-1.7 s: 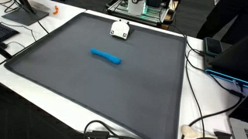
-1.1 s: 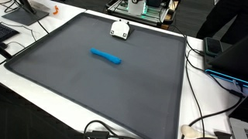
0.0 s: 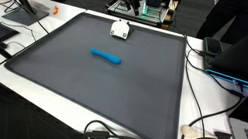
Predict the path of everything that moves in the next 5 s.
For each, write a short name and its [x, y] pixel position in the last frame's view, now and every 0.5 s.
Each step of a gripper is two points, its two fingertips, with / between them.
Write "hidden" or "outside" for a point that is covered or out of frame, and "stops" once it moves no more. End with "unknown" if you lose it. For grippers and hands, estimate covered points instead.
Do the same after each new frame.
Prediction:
white dough cutter: [120, 30] [120, 30] [120, 30] [120, 30] [120, 30] [120, 30] [120, 30] [119, 30] [118, 29] [116, 26] [115, 17]
gripper: [129, 10]/[137, 15] [131, 14]/[132, 21] [130, 17]/[128, 25] [127, 20]/[125, 27] [126, 22]/[123, 29] [124, 24]/[122, 30] [123, 26]/[121, 31] [122, 29]/[121, 31] [120, 30]/[120, 30] [118, 27]/[118, 28] [118, 18]/[118, 19]

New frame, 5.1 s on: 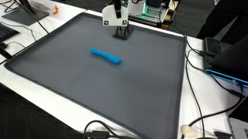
white dough cutter: [115, 16] [116, 26] [117, 35] [117, 38] [116, 40] [116, 44] [115, 50] [114, 54] [113, 57] [112, 59] [112, 60]
gripper: [118, 17]/[119, 17] [118, 21]/[118, 21] [119, 33]/[120, 33] [119, 36]/[120, 36] [119, 36]/[120, 36] [118, 40]/[119, 41] [117, 46]/[118, 46] [116, 50]/[117, 50] [114, 53]/[115, 53] stops

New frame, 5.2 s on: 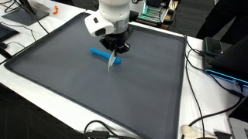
white dough cutter: [112, 60] [112, 60] [112, 60] [113, 59] [113, 56] [113, 54] [113, 48] [111, 45] [108, 43] [107, 46] [106, 50]
gripper: [114, 55]/[115, 55] [114, 55]/[115, 55] [114, 55]/[115, 55] [114, 54]/[115, 54] [115, 52]/[115, 52] [116, 50]/[116, 50] [115, 45]/[116, 45] [113, 39]/[113, 39] [109, 39]/[110, 39] [108, 43]/[109, 43] [107, 46]/[107, 46]

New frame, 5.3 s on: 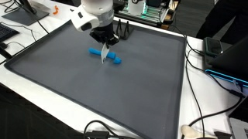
white dough cutter: [105, 53] [106, 54] [106, 54] [106, 54] [107, 52] [107, 50] [108, 48] [108, 44] [107, 40] [104, 40] [102, 44]
gripper: [107, 47]/[107, 47] [107, 48]/[108, 48] [108, 49]/[108, 49] [108, 49]/[109, 49] [109, 47]/[109, 47] [109, 46]/[110, 46] [110, 44]/[111, 44] [110, 40]/[111, 40] [108, 35]/[108, 35] [105, 36]/[106, 36] [104, 40]/[105, 40]

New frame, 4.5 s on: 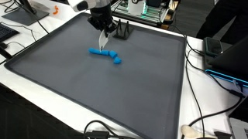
white dough cutter: [104, 40] [102, 45] [100, 49] [100, 51] [101, 52] [101, 52] [102, 50] [104, 47] [104, 44] [102, 40] [99, 41]
gripper: [105, 36]/[106, 36] [104, 40]/[105, 40] [102, 44]/[103, 44] [102, 46]/[103, 46] [103, 47]/[103, 47] [103, 47]/[103, 47] [104, 45]/[104, 46] [105, 43]/[106, 43] [106, 39]/[107, 39] [104, 35]/[104, 35] [99, 35]/[100, 35]

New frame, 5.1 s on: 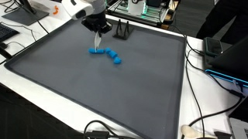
white dough cutter: [98, 41] [96, 46] [96, 49] [96, 50] [96, 49] [96, 48] [97, 45] [99, 42] [104, 37] [111, 29] [119, 24]
gripper: [99, 36]/[99, 36] [98, 41]/[99, 41] [96, 44]/[97, 44] [97, 45]/[97, 45] [97, 45]/[97, 45] [97, 43]/[98, 43] [98, 41]/[99, 41] [100, 37]/[100, 37] [105, 33]/[105, 33] [113, 26]/[114, 26] [122, 22]/[122, 22]

